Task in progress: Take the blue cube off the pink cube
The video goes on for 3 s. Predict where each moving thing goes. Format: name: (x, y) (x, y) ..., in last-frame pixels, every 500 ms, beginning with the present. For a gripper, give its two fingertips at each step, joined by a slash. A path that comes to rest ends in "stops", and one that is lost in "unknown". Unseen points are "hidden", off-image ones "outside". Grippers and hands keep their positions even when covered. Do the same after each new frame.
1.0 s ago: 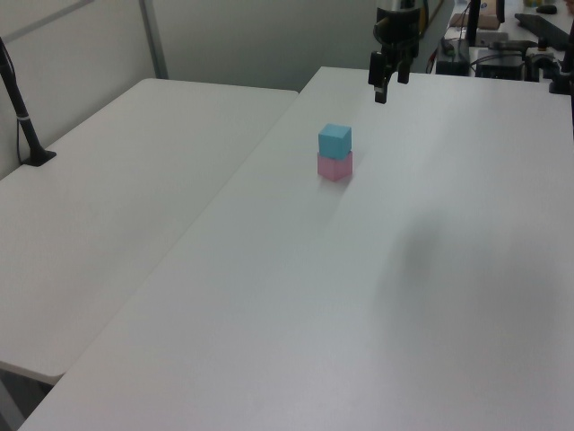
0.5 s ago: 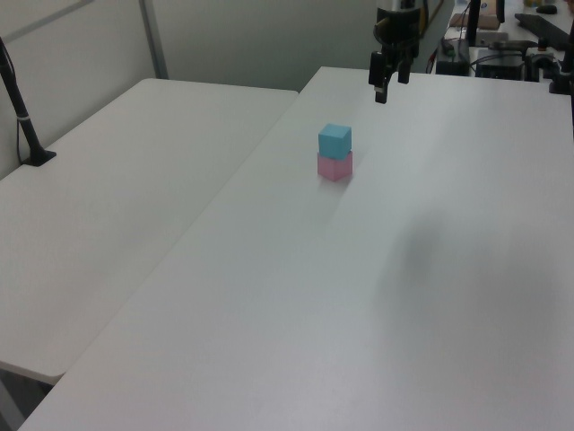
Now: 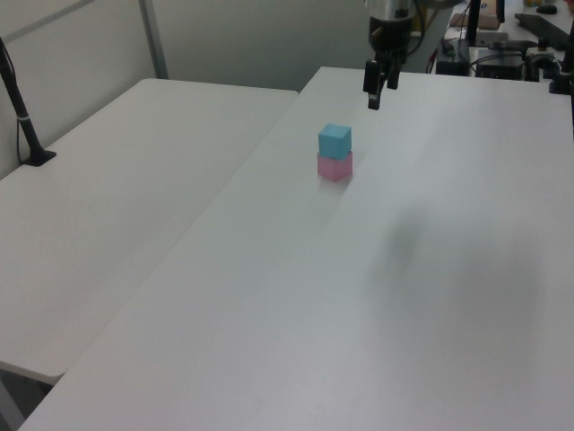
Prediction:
blue cube: (335, 142) (335, 142) (335, 142) (334, 143) (327, 141) (323, 189) (328, 198)
gripper: (391, 90)/(374, 109) (360, 119)/(344, 137) (353, 125)/(337, 143) (344, 132)/(330, 149) (335, 133)/(326, 144) (332, 182)/(321, 196) (336, 172)/(317, 194)

